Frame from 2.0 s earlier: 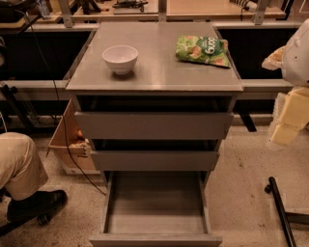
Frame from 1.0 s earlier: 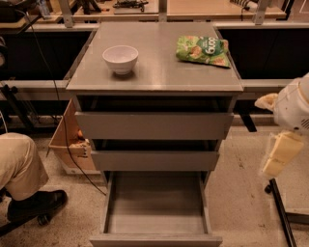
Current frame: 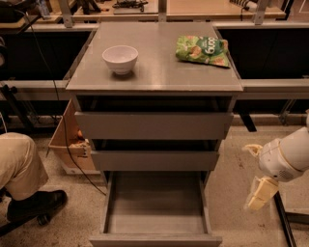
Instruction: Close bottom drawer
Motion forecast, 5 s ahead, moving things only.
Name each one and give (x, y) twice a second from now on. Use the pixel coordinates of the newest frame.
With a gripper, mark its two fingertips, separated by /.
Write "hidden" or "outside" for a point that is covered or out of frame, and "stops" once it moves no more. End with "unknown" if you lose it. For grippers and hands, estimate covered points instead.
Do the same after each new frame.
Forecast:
gray drawer: (156, 211) (156, 211) (156, 211) (156, 211) (156, 211) (156, 211) (156, 211) (156, 211) (156, 211) (156, 206) (155, 202)
robot gripper: (243, 148)/(248, 209) (231, 171)/(233, 229) (219, 187)/(218, 242) (207, 199)/(205, 245) (195, 210)/(194, 245) (192, 211)/(190, 245) (186, 211)/(183, 245) (181, 209)/(177, 245) (173, 211)/(168, 245) (166, 217)/(164, 235) (163, 210)/(160, 229)

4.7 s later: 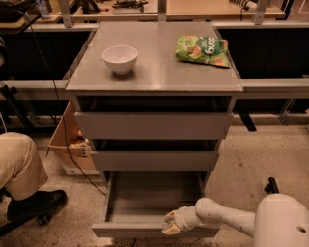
gray drawer: (155, 204) (155, 201) (155, 198) (155, 196) (155, 196) (155, 196) (155, 194) (155, 190) stops
robot gripper: (164, 220)/(163, 232) (162, 205)/(159, 227) (160, 191)/(155, 223) (158, 182)/(152, 219) (157, 184)/(151, 219) (155, 186)/(150, 218) (153, 192)/(150, 211) (151, 198)/(151, 202) (152, 199)/(152, 201) (153, 203)/(153, 205) (152, 206)/(152, 208)

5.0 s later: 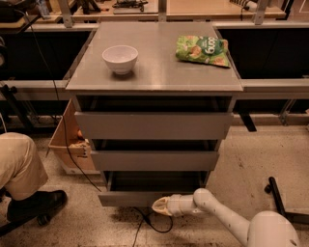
gray drawer: (155, 188) (155, 188) (156, 188) (156, 187) (156, 187) (155, 185) (155, 185) (155, 183) stops
robot gripper: (152, 206)/(152, 208) (152, 203)/(152, 205) (152, 200)/(152, 202) (152, 198)/(151, 200) (151, 195)/(151, 197) (150, 193)/(149, 195) (149, 191)/(149, 193) (146, 187)/(145, 189) (144, 184)/(143, 186) (146, 186)/(145, 188) (155, 196)/(155, 198)

